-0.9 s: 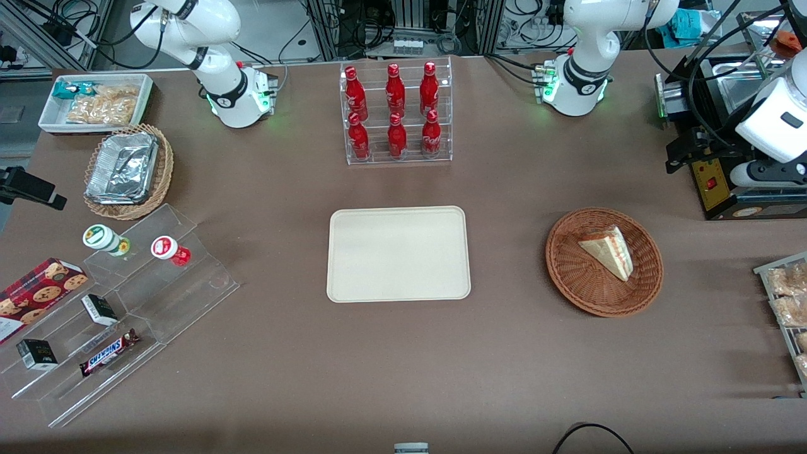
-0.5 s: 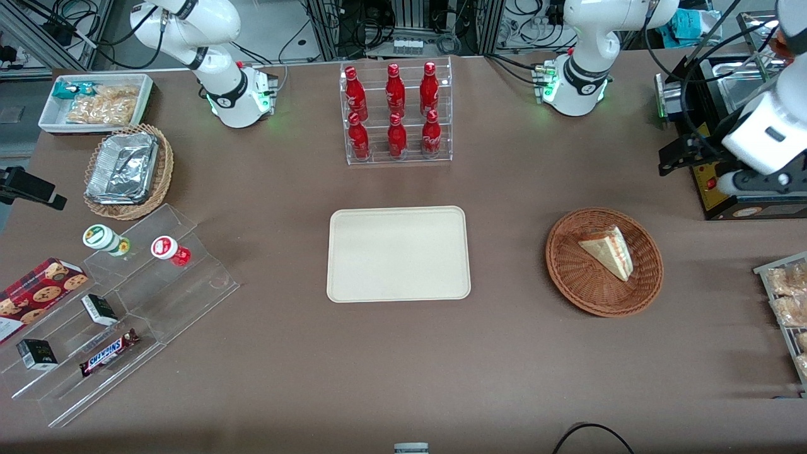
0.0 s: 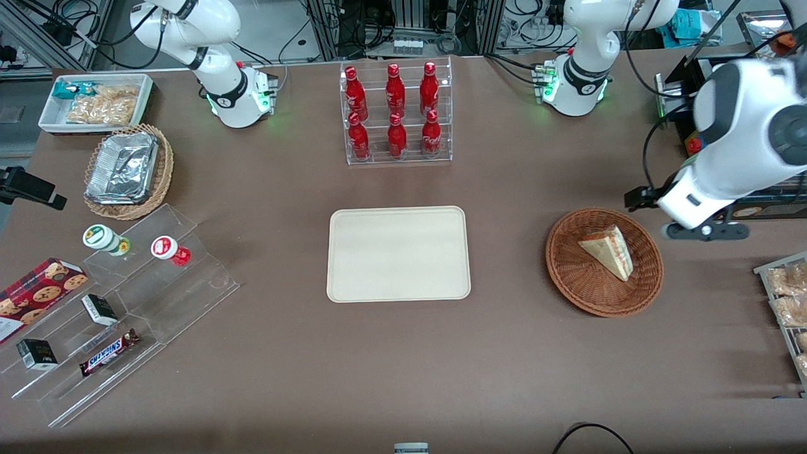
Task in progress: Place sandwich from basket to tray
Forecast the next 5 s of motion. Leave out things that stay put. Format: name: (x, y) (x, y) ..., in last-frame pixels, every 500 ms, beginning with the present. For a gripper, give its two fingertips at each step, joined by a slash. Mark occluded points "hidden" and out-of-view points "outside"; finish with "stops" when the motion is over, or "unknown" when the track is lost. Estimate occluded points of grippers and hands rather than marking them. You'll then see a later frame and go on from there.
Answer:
triangular sandwich: (608, 251) (608, 251) (608, 251) (608, 251) (610, 254) (573, 255) (509, 259) (435, 262) (402, 259) (396, 257) (395, 257)
gripper: (630, 209)/(674, 209) (608, 229)/(643, 219) (608, 244)/(631, 220) (600, 250)/(620, 227) (604, 246)/(610, 238) (586, 239)/(590, 236) (505, 240)/(511, 239) (427, 244)/(432, 243) (396, 244)/(402, 243) (390, 242)/(401, 240) (377, 244)/(411, 237)

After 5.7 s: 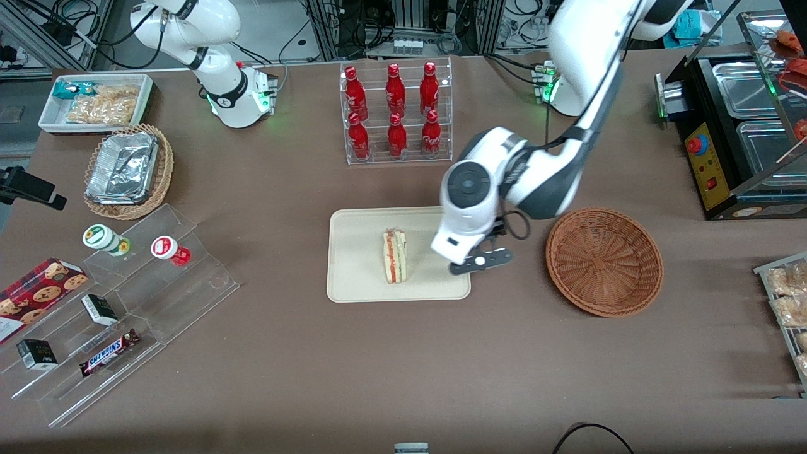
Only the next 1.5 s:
gripper: (453, 248)/(489, 238) (523, 216)/(564, 213) (603, 183)/(649, 184) (650, 177)/(700, 178)

